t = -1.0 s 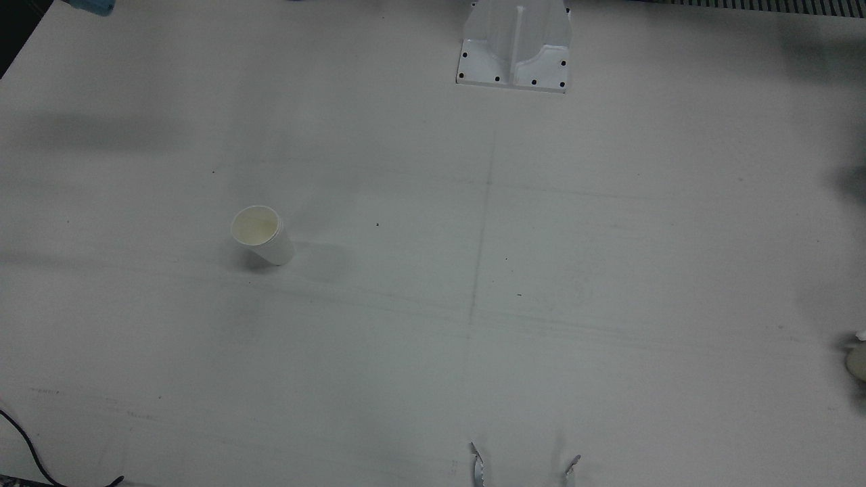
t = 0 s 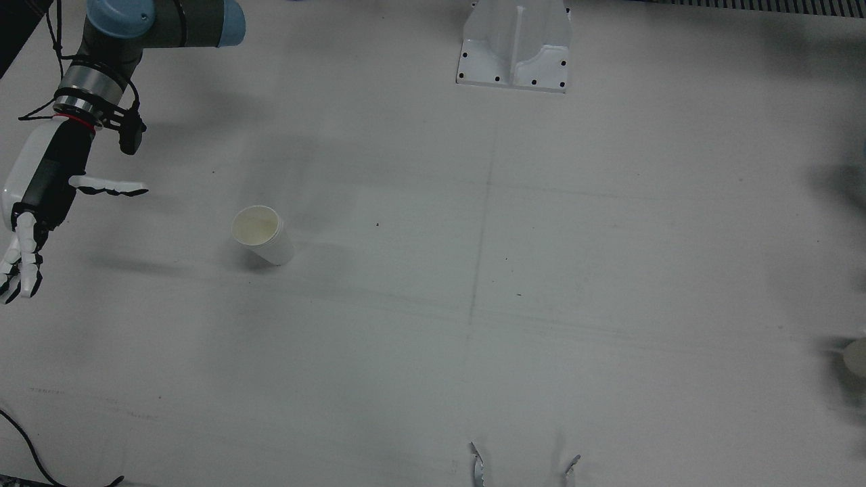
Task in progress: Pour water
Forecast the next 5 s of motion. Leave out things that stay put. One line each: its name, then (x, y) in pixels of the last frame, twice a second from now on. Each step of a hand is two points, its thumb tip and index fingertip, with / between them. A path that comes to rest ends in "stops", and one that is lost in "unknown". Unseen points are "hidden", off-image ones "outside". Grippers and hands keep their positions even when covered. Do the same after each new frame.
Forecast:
left robot hand: (146, 189)/(28, 296) (200, 188)/(101, 292) (254, 187)/(174, 287) (257, 178)/(185, 275) (264, 188)/(193, 279) (277, 199)/(208, 284) (293, 204)/(229, 285) (295, 206)/(241, 281) (297, 208)/(254, 277) (308, 211)/(271, 273) (308, 213)/(272, 265)

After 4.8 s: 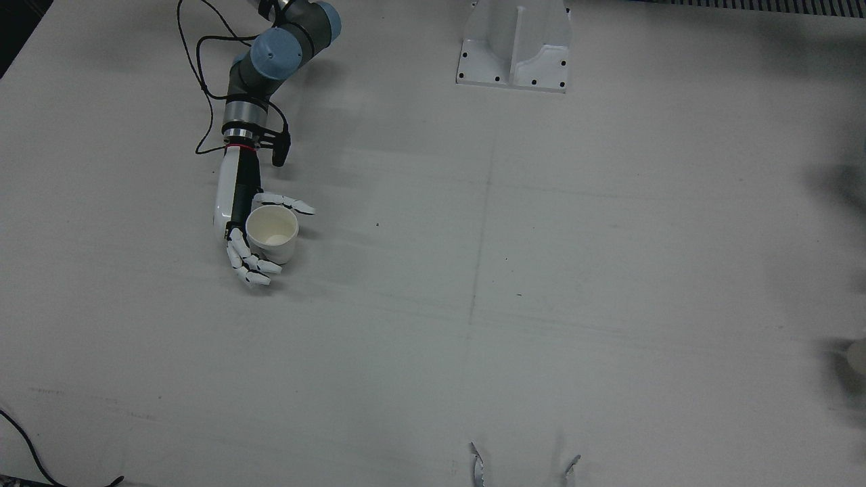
white paper cup: (272, 233) (262, 228) (251, 224) (222, 219) (182, 211) (195, 194) (215, 179) (289, 181) (363, 182) (294, 180) (198, 176)
beige cup: (865, 357) (858, 355) (852, 353) (764, 337) (610, 307) (538, 266) (472, 230) (471, 229) (470, 227) (523, 256) (588, 291)
left robot hand: (314, 212)/(280, 271) (302, 213)/(264, 260) (290, 213)/(248, 249) (262, 211)/(214, 242) (227, 205)/(174, 237) (245, 189)/(187, 223) (267, 174)/(208, 211) (324, 167)/(291, 222) (380, 159)/(375, 234) (329, 165)/(297, 223) (256, 172)/(188, 208)
right robot hand: outside outside (846, 325)/(861, 377) (754, 310)/(760, 361) (589, 278)/(581, 328) (531, 235)/(509, 286) (478, 197)/(445, 247) (478, 196)/(443, 246) (478, 194)/(441, 244) (514, 223)/(492, 275) (560, 260)/(555, 314)

